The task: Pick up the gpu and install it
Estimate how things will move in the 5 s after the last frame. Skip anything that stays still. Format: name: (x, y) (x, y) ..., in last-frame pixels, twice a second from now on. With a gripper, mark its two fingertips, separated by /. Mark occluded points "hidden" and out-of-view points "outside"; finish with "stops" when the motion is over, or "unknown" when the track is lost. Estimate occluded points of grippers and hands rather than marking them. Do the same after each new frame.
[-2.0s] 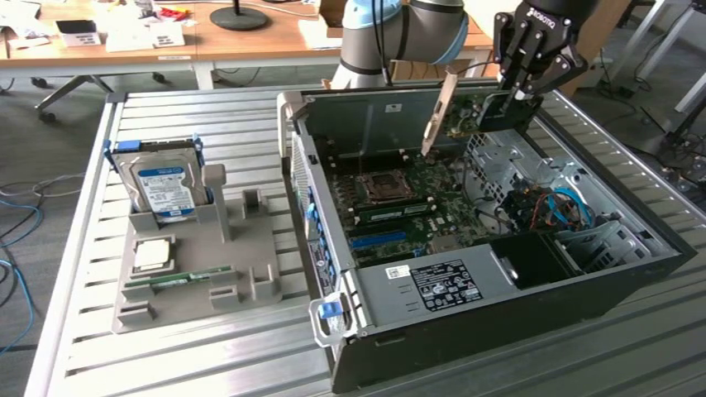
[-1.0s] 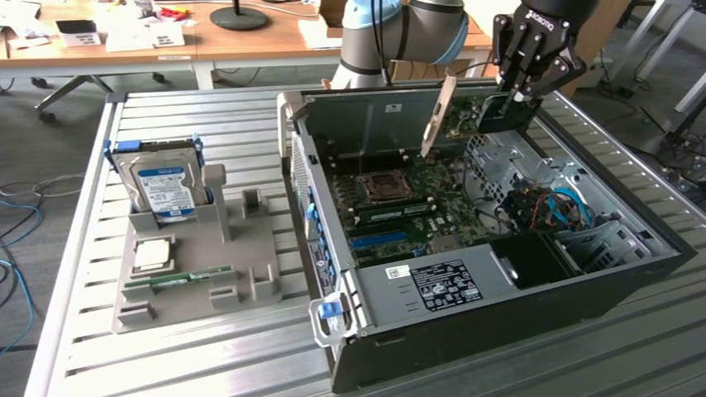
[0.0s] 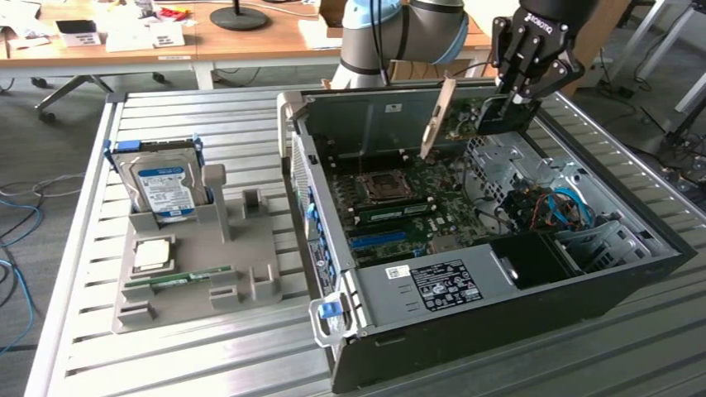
green graphics card with metal bracket: (482, 117) (481, 118) (480, 120) (480, 122) (479, 123) (479, 124) (479, 124) (478, 126) stops
gripper: (498, 107)/(506, 114) (497, 109)/(505, 117) (497, 111)/(504, 118) (496, 112)/(504, 119) (496, 112)/(503, 120) (495, 114)/(502, 122) (495, 114)/(502, 122) (494, 116)/(502, 124) stops

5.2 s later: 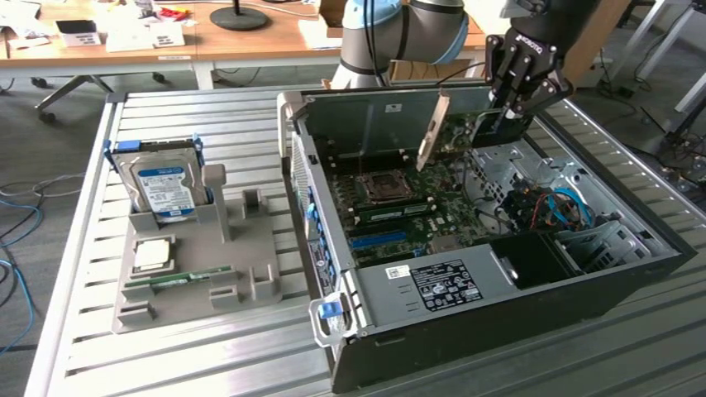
green graphics card with metal bracket: (475, 131) (475, 133) (473, 135) (471, 137) (468, 139) (466, 140) (463, 142) (460, 145) (458, 148) stops
gripper: (492, 121)/(499, 128) (492, 122)/(499, 129) (491, 124)/(498, 132) (489, 127)/(496, 135) (485, 130)/(492, 138) (484, 132)/(491, 139) (483, 132)/(489, 140) (480, 135)/(486, 143) (478, 138)/(484, 146) (477, 141)/(482, 149) (475, 144)/(481, 152)

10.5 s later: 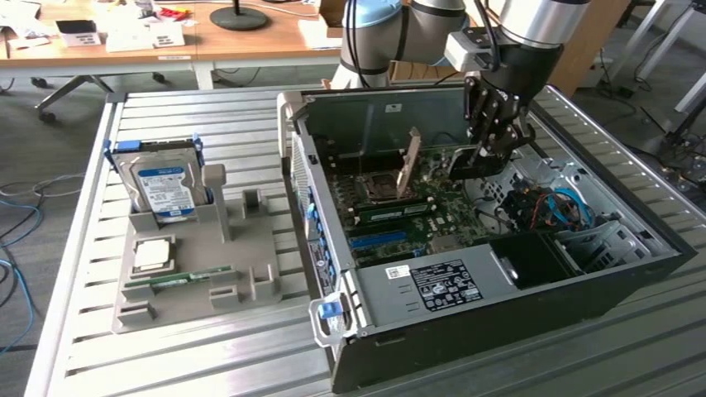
green graphics card with metal bracket: (451, 164) (450, 167) (449, 168) (448, 170) (447, 172) (444, 173) (440, 174) (435, 175) (428, 178) (424, 182) (424, 183)
gripper: (471, 156)/(476, 164) (470, 157)/(475, 166) (469, 160)/(474, 168) (468, 162)/(473, 170) (467, 164)/(472, 172) (466, 165)/(471, 173) (462, 166)/(467, 175) (455, 167)/(460, 176) (450, 169)/(455, 178) (445, 174)/(450, 182) (444, 175)/(449, 184)

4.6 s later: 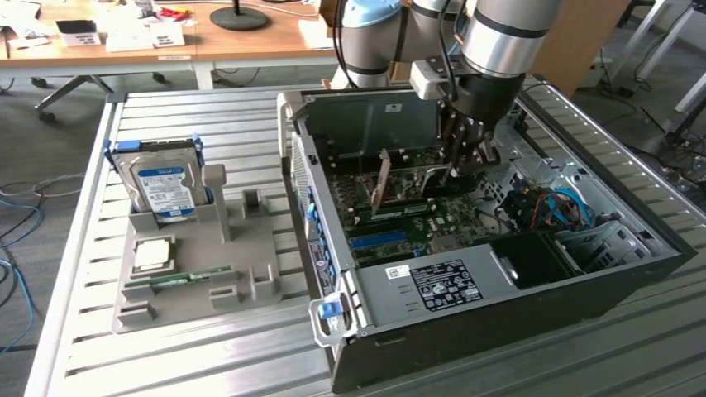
green graphics card with metal bracket: (424, 183) (424, 183) (423, 184) (420, 185) (418, 186) (415, 190) (412, 192) (409, 195) (408, 196) stops
gripper: (445, 175)/(449, 183) (444, 175)/(449, 184) (443, 175)/(448, 184) (440, 176)/(445, 184) (439, 177)/(444, 186) (436, 180)/(441, 189) (433, 183)/(438, 192) (431, 187)/(435, 195) (428, 189)/(432, 197) stops

